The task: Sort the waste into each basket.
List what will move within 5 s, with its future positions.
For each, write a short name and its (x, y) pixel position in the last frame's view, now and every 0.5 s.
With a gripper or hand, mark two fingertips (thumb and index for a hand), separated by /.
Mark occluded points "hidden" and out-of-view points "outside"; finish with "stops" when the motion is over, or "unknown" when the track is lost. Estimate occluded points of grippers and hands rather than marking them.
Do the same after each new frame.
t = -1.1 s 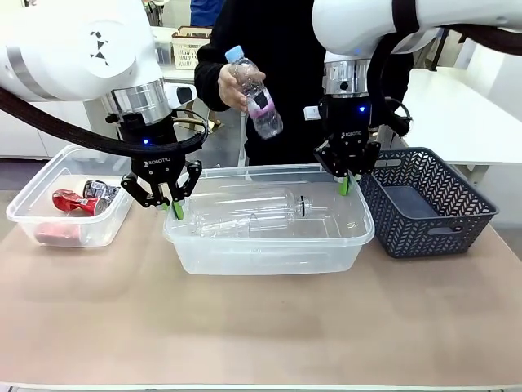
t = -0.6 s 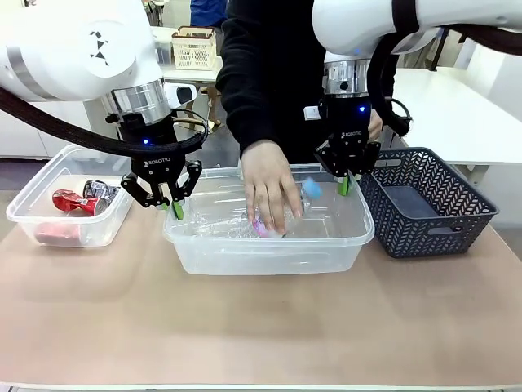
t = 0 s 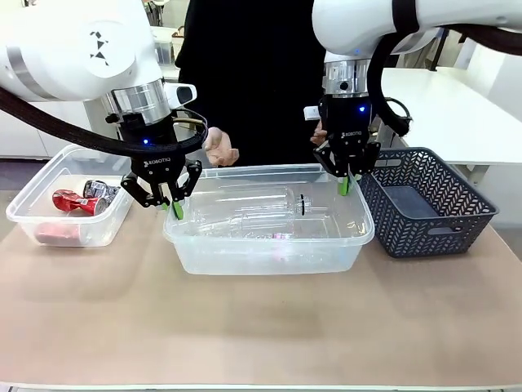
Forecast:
clear plastic bin: (269, 219) (269, 219) (264, 206) (253, 194) (242, 187) stops
plastic bottle with blue cap and pink label: (284, 249) (284, 248) (277, 235) (267, 220) (257, 212) stops
clear bottle with black neck ring: (250, 212) (250, 212) (246, 200) (237, 187) (228, 180) (227, 178) (227, 177) (229, 176) stops
hand on the left: (207, 147)/(234, 157) (192, 140)/(215, 162) (184, 142)/(205, 170) (186, 141)/(200, 173) (188, 138)/(192, 174) (189, 138)/(192, 174) (192, 139)/(194, 175) (196, 142)/(197, 175) (199, 144)/(199, 177) stops
hand on the right: (321, 125)/(312, 140) outside (325, 158)/(308, 185) (317, 160)/(298, 185) (305, 161)/(281, 187) (303, 162)/(277, 187) (303, 161)/(278, 187) (305, 157)/(281, 183) stops
robot's left gripper: (180, 217)/(176, 218) (180, 217)/(176, 218) (180, 217)/(176, 218) (170, 177)/(166, 177) (168, 180)/(165, 181) (168, 178)/(165, 178) (177, 176)/(155, 178) (189, 172)/(151, 176) (190, 170)/(150, 174) stops
robot's right gripper: (346, 195)/(344, 195) (346, 195)/(344, 195) (343, 190)/(341, 190) (308, 169)/(306, 169) (305, 171)/(303, 172) (305, 172)/(304, 172) (311, 170)/(298, 172) (317, 153)/(289, 153) (327, 156)/(295, 153) stops

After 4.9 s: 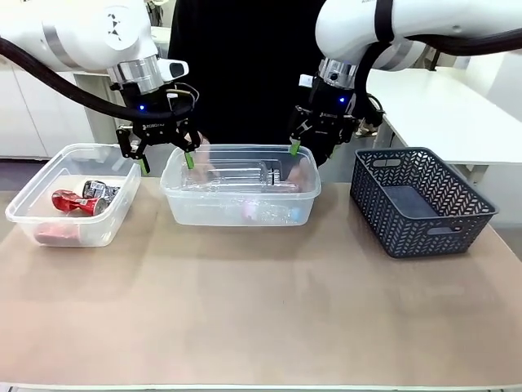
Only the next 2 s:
clear plastic bin: (241, 185) (241, 182) (226, 176) (189, 190) (178, 194)
plastic bottle with blue cap and pink label: (257, 209) (256, 206) (231, 199) (177, 202) (167, 201)
clear bottle with black neck ring: (232, 178) (232, 175) (226, 168) (212, 180) (204, 187)
hand on the left: (202, 145)/(201, 179) (202, 141)/(203, 175) (205, 132)/(207, 157) (215, 143)/(203, 150) (208, 145)/(201, 156)
hand on the right: (305, 158)/(284, 185) (305, 155)/(285, 184) (289, 149)/(274, 183) (240, 186)/(234, 208) (276, 177)/(273, 189)
robot's left gripper: (191, 168)/(151, 173) (196, 144)/(151, 153) (186, 168)/(139, 175) (120, 101)/(104, 140) (98, 99)/(93, 142)
robot's right gripper: (328, 158)/(294, 154) (365, 137)/(340, 109) (408, 156)/(385, 120) (474, 123)/(492, 57) (483, 122)/(505, 56)

